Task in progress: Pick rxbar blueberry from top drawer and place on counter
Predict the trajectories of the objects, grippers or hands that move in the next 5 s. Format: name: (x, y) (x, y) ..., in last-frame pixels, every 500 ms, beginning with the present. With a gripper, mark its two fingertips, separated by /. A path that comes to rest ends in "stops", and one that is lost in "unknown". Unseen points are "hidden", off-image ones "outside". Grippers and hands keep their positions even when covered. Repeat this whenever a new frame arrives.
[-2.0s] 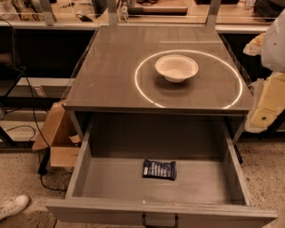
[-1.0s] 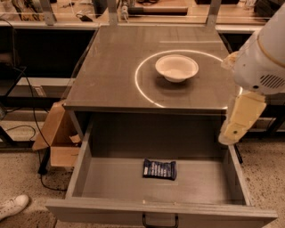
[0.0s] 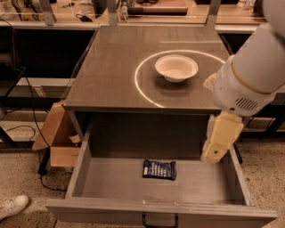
robot gripper with yellow fingers: (208, 160)/(205, 85) (185, 181)/(187, 109) (184, 184)/(185, 113) (179, 184)/(180, 117) (174, 184)/(176, 121) (169, 184)/(172, 124) (167, 184)/(170, 126) (163, 185)/(166, 130) (161, 186)/(165, 132) (161, 187)/(164, 133) (157, 187)/(161, 135)

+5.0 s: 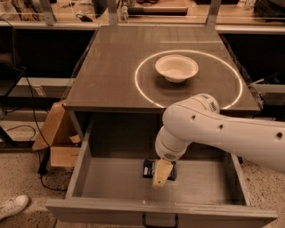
dark blue RXBAR snack bar: (159, 170) (159, 170) (159, 170) (159, 170) (159, 170) (159, 170) (159, 170) (159, 173) (159, 177) (161, 170) (164, 164)
robot gripper with yellow fingers: (157, 187)/(161, 135) (161, 186)/(163, 137) (163, 187)/(166, 140) (164, 190)/(166, 142) (163, 190)/(165, 142) (161, 194)/(164, 147) (160, 192)/(163, 153) (159, 189)/(162, 161) (159, 187)/(161, 169) (162, 180)/(163, 163) (165, 174)/(166, 157)

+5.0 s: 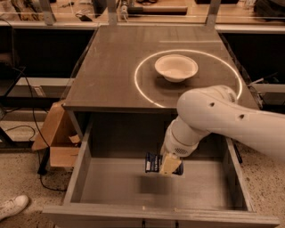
dark blue RXBAR snack bar: (164, 164) (167, 159) (166, 150) (165, 139) (163, 134) (156, 121) (140, 97) (138, 94) (130, 86) (125, 82) (127, 84)
robot gripper with yellow fingers: (165, 174)/(166, 157) (167, 170)/(168, 152) (167, 161)/(167, 142) (165, 151)/(166, 132) (163, 147)/(163, 127) (156, 132)/(156, 113) (141, 106)/(140, 89) (140, 103)/(139, 86) (133, 94)/(131, 78) (128, 89)/(126, 74) (130, 91)/(127, 76)

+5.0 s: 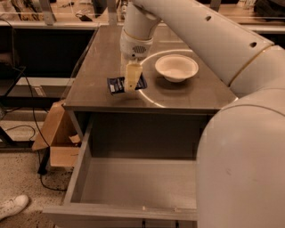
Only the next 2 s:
dark blue RXBAR snack bar: (127, 84) (132, 90) (133, 93) (133, 92) (132, 89)
robot gripper with yellow fingers: (130, 91)/(127, 76) (133, 98)/(131, 83) (134, 100)/(132, 85) (133, 99)/(132, 84) (133, 97)/(132, 82)

